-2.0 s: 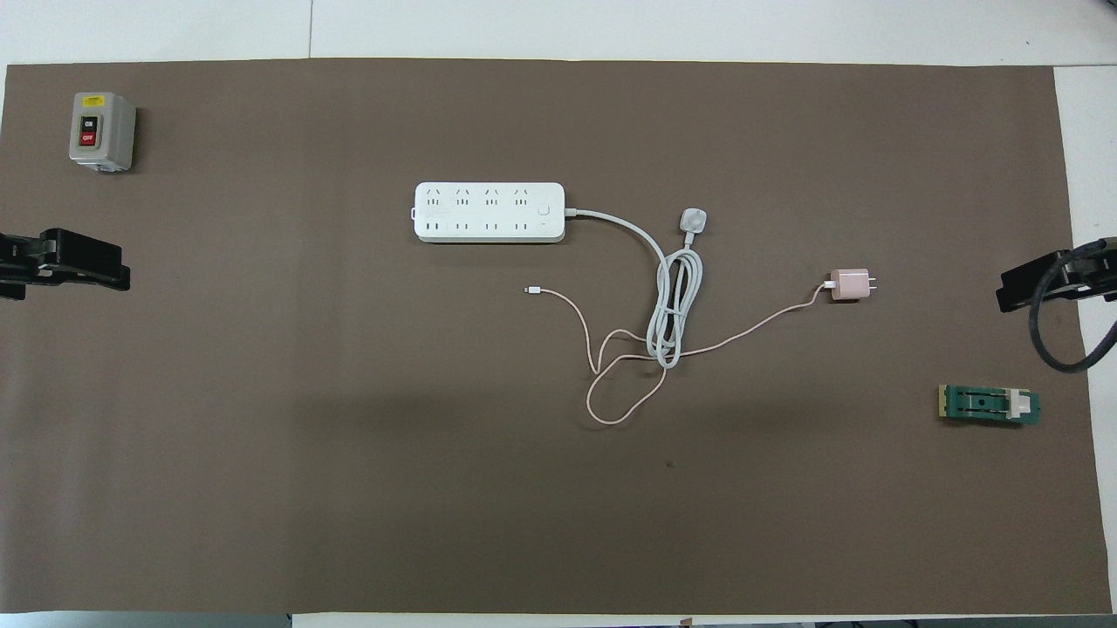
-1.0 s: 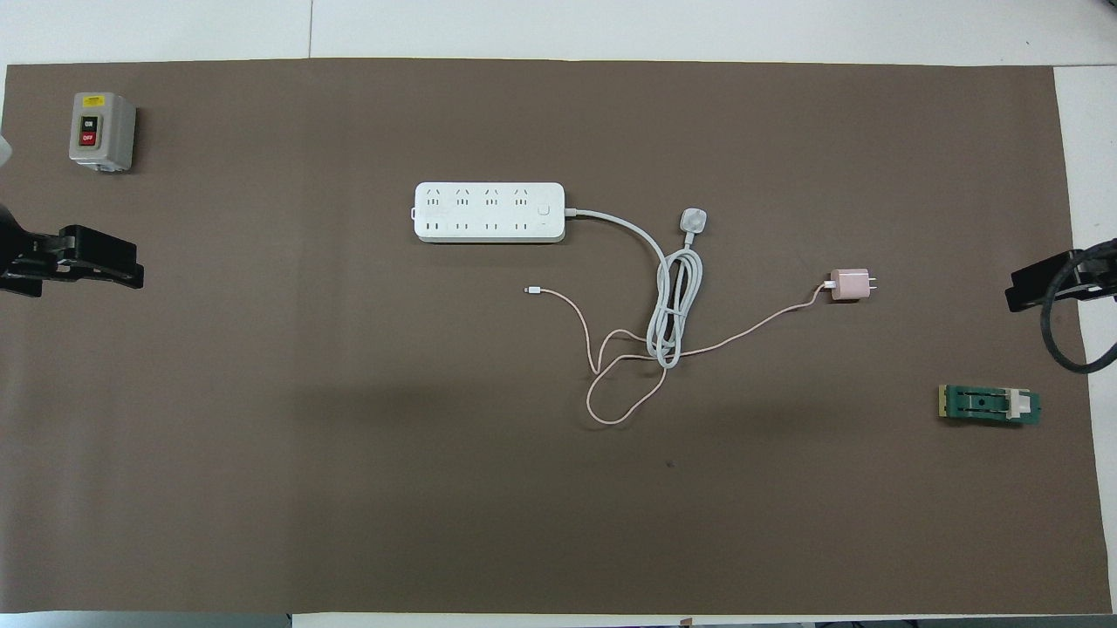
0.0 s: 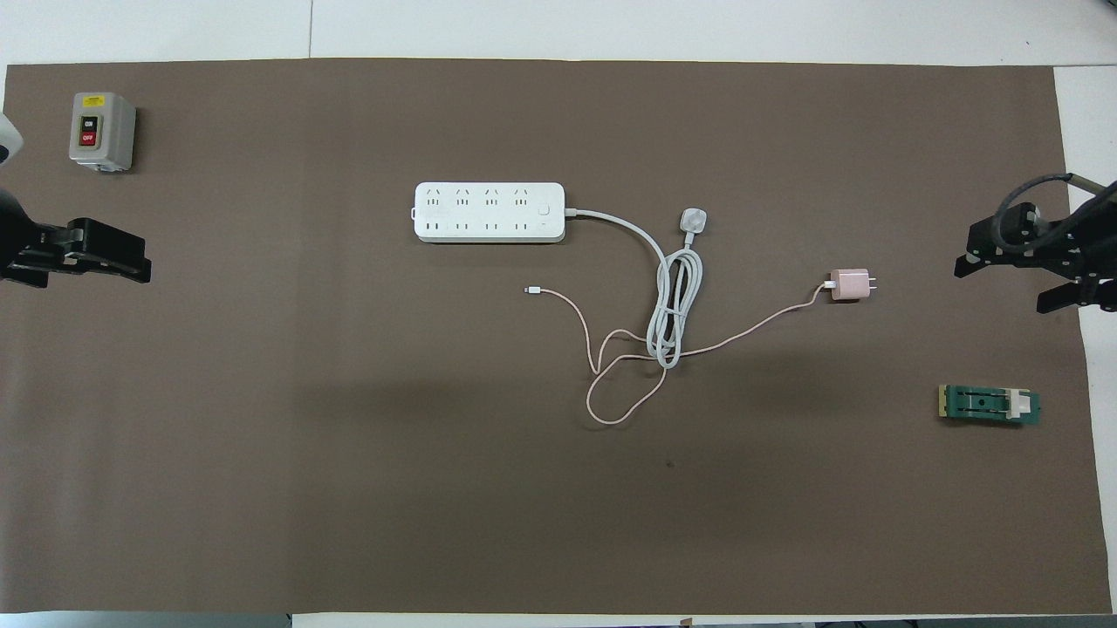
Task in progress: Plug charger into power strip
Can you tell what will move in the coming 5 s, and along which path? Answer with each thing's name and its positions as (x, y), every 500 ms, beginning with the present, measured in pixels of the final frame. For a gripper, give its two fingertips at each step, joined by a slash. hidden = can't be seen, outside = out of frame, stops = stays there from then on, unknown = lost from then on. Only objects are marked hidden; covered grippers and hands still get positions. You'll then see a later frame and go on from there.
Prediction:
pink charger with cable: (850, 284) (850, 284) (850, 284) (850, 284) (850, 284) (850, 284) (848, 281) (832, 275) (751, 245) (647, 227) (572, 230)
robot's left gripper: (180, 258)/(89, 262) (268, 253)/(199, 254) (308, 233)/(259, 246) (343, 201)/(315, 229) (362, 175)/(348, 211) (381, 168)/(377, 197) (406, 146)/(406, 176) (442, 162)/(449, 189) (473, 205)/(483, 229) stops
robot's right gripper: (979, 293)/(924, 239) (934, 302)/(903, 239) (898, 316)/(875, 257) (886, 300)/(870, 240) (865, 300)/(852, 242) (858, 307)/(845, 252) (849, 292)/(842, 263) (835, 281)/(827, 252) (758, 258)/(748, 225) (653, 245)/(647, 210) (560, 253)/(557, 218)

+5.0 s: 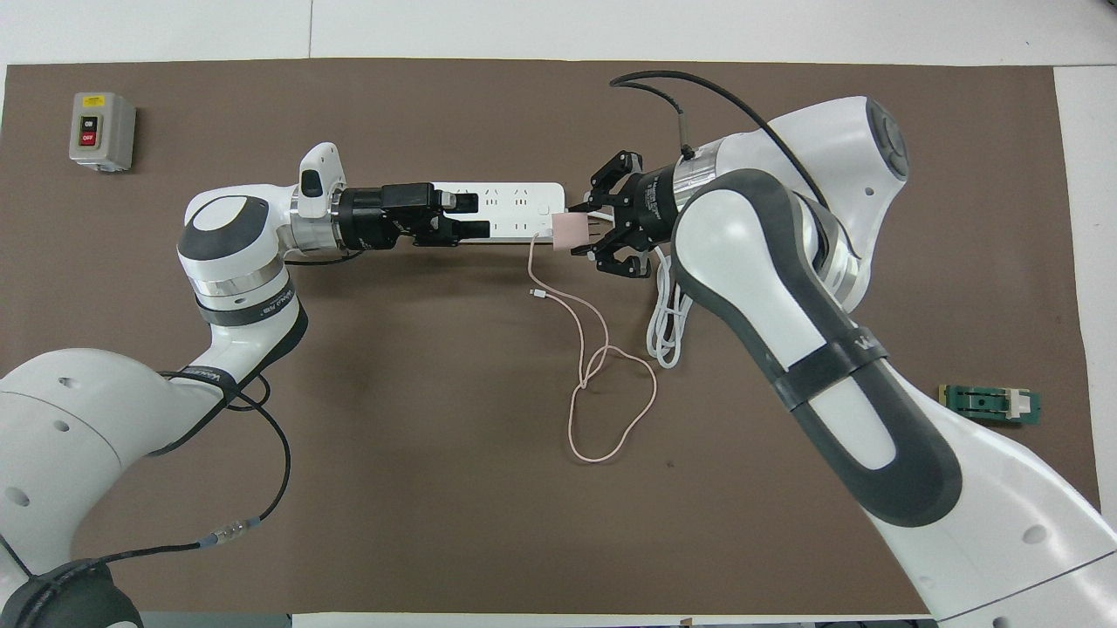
pink charger with cable: (571, 230) (519, 238) (497, 227) (486, 219) (484, 213) (480, 209) (448, 195) (403, 181) (256, 205) (175, 219) (156, 223)
robot's left gripper: (474, 201)/(485, 225) (473, 200)/(484, 222) (476, 205)/(485, 225) (476, 205)/(486, 225) (487, 210)/(490, 219) (485, 208)/(488, 214) (464, 189)/(463, 194) (383, 178)/(376, 187) (272, 204)/(255, 214) (181, 219)/(159, 228) (171, 222)/(146, 232)
robot's right gripper: (559, 253)/(556, 218) (517, 256)/(515, 222) (504, 235)/(503, 202) (489, 236)/(488, 202) (491, 231)/(490, 197) (493, 234)/(492, 189) (534, 228)/(534, 161) (614, 204)/(611, 134) (729, 213)/(702, 143) (855, 223)/(793, 174) (936, 203)/(856, 189)

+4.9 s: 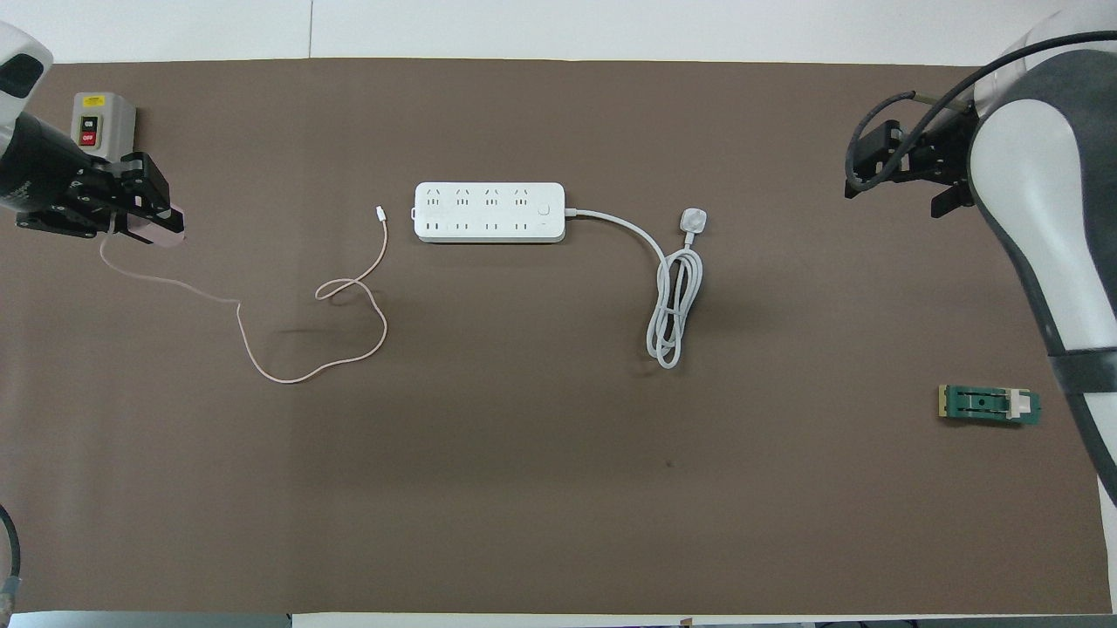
pink charger with cable: (161, 225) (213, 208) (298, 190) (354, 181) hidden (428, 216) stops
robot's left gripper: (175, 224)/(150, 233) (161, 209)/(135, 224) (315, 179)/(303, 203) (382, 162)/(382, 185) (402, 174)/(406, 196) (426, 202)/(429, 222) stops
robot's right gripper: (927, 205)/(848, 188) (995, 217)/(906, 221) (1055, 255)/(963, 260) (1067, 266)/(973, 269) (1070, 278)/(975, 278) (1082, 281)/(987, 278) stops

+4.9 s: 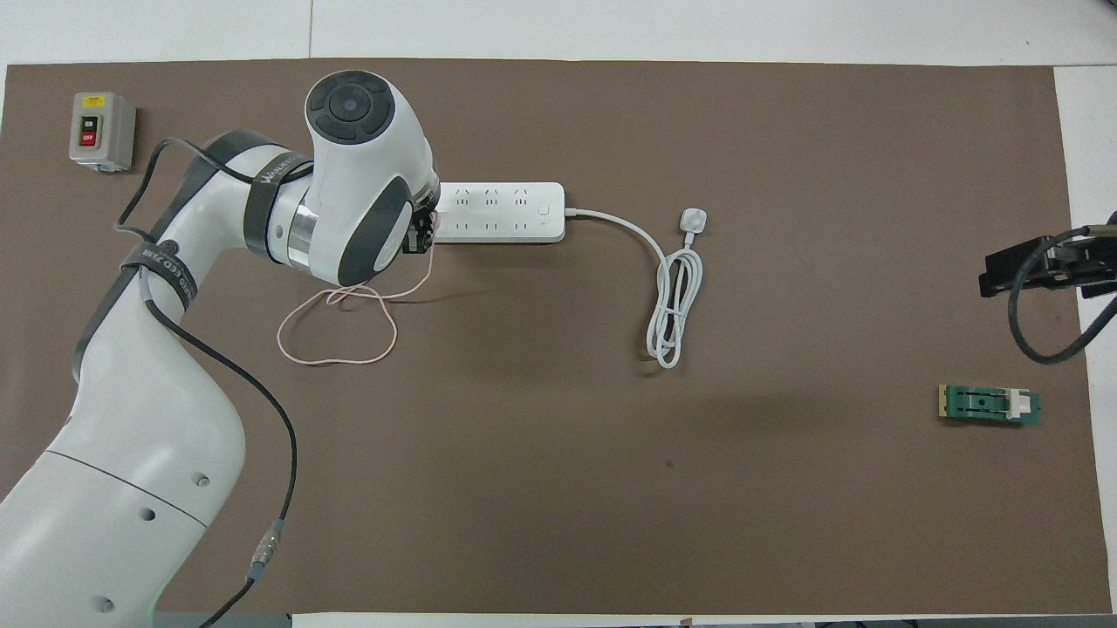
robot's left gripper: (426, 206)/(425, 227) (421, 205)/(420, 226) (423, 206)/(422, 227) (427, 207)/(426, 228) (431, 211)/(431, 232) (431, 211)/(431, 232) (434, 213)/(433, 233) (437, 202)/(436, 239) (359, 119)/(351, 192) (183, 74)/(146, 146) (29, 107)/outside

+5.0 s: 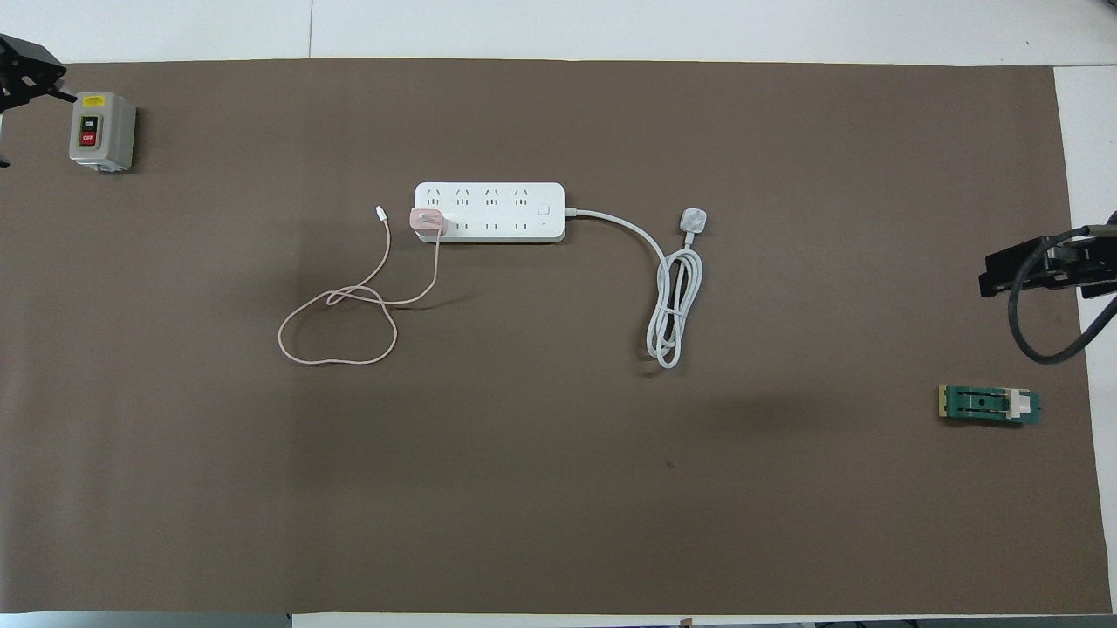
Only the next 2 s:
robot's left gripper: (28, 108)/outside outside (49, 224)/outside (104, 285)/(0, 297) (144, 284)/(44, 290)

